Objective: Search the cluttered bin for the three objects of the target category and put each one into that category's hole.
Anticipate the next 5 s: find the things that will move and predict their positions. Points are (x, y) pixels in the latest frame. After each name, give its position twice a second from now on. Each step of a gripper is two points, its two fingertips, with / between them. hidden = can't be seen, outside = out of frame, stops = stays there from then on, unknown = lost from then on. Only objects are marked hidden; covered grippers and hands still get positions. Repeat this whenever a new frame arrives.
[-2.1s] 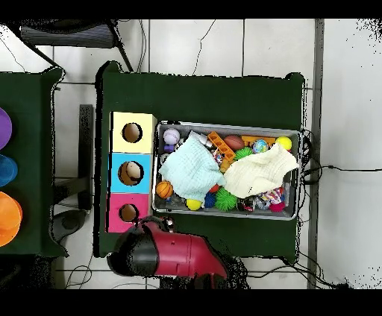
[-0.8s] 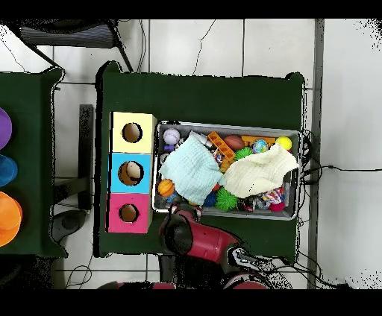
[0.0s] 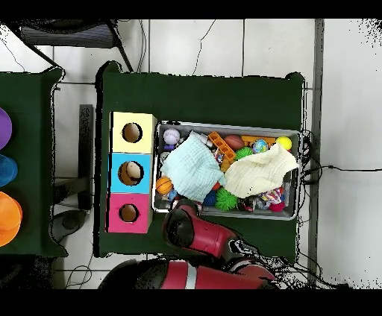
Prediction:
light blue cloth: (193, 168) (193, 171) (193, 171) (193, 171) (193, 171) (193, 171) (195, 171) (196, 171) (198, 171) (205, 173) (225, 178)
gripper: (182, 197)/(193, 199) (171, 205)/(182, 206) (169, 196)/(181, 198) (175, 181)/(187, 183) (180, 171)/(192, 174) (182, 178)/(193, 181) (184, 178)/(195, 180) (191, 178)/(191, 178) (194, 177)/(194, 177) (206, 182)/(206, 182) (238, 188)/(238, 188)

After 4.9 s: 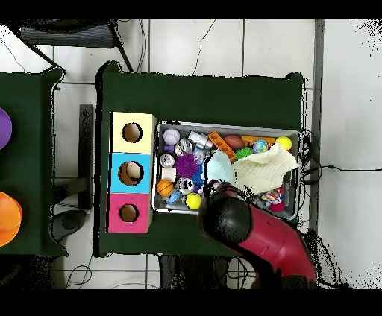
light blue cloth: (220, 177) (245, 179) (247, 180) (247, 183) (245, 187) stops
blue plastic cup: hidden hidden (0, 164) (0, 165) (1, 166) (2, 159) (0, 156) hidden hidden hidden hidden
purple bowl: (4, 128) (4, 128) (4, 127) (4, 126) (3, 125) (3, 120) stops
gripper: (229, 186)/(229, 186) (257, 194)/(257, 194) (262, 197)/(262, 197) (252, 194)/(265, 199) (246, 191)/(258, 194) (230, 180)/(243, 183) (212, 171)/(225, 172) (194, 157)/(207, 157) (185, 138)/(197, 138) (180, 123)/(192, 122) (191, 113)/(204, 112)

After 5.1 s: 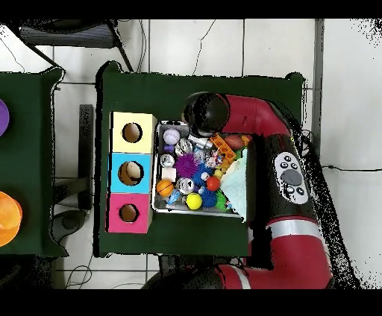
gripper: (196, 113)/(208, 113) (218, 120)/(230, 120) (214, 133)/(226, 133) (208, 140)/(219, 140) (205, 143)/(216, 142) (201, 142)/(212, 141) (197, 140)/(208, 138) (188, 141)/(198, 138) (182, 137)/(192, 132) (180, 139)/(189, 131) (186, 134)/(194, 126)

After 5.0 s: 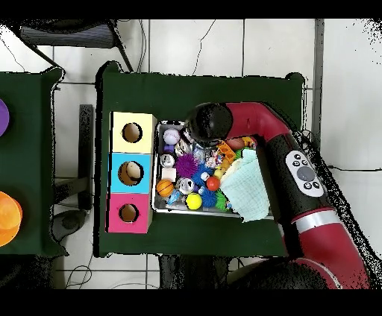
gripper: (186, 133)/(195, 125) (195, 131)/(204, 124) (202, 136)/(211, 129) (204, 145)/(212, 138) (200, 158)/(208, 151) (194, 159)/(202, 151) (192, 152)/(199, 144) (191, 153)/(198, 145) (191, 154)/(198, 146) (192, 153)/(199, 145) (195, 152)/(202, 143)

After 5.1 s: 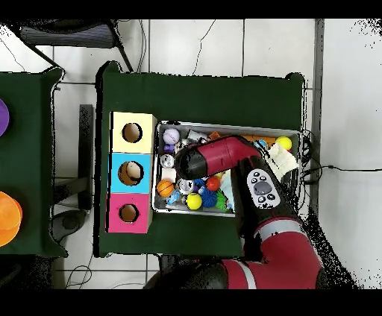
gripper: (196, 151)/(203, 143) (210, 147)/(210, 147) (211, 148)/(211, 148) (214, 150)/(214, 150) (211, 154)/(215, 151) (212, 156)/(220, 150) (212, 156)/(221, 150) (212, 156)/(221, 150) (211, 158)/(221, 152) stops

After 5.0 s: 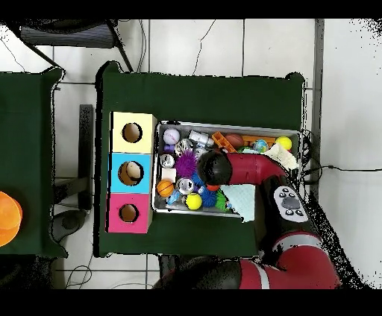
gripper: (209, 158)/(219, 153) (208, 158)/(217, 153) (202, 162)/(211, 156) (199, 166)/(208, 160) (196, 162)/(205, 157) (197, 159)/(206, 154) (198, 149)/(208, 145) (197, 147)/(207, 143) (196, 146)/(205, 144) (195, 146)/(203, 144) (195, 146)/(200, 145)

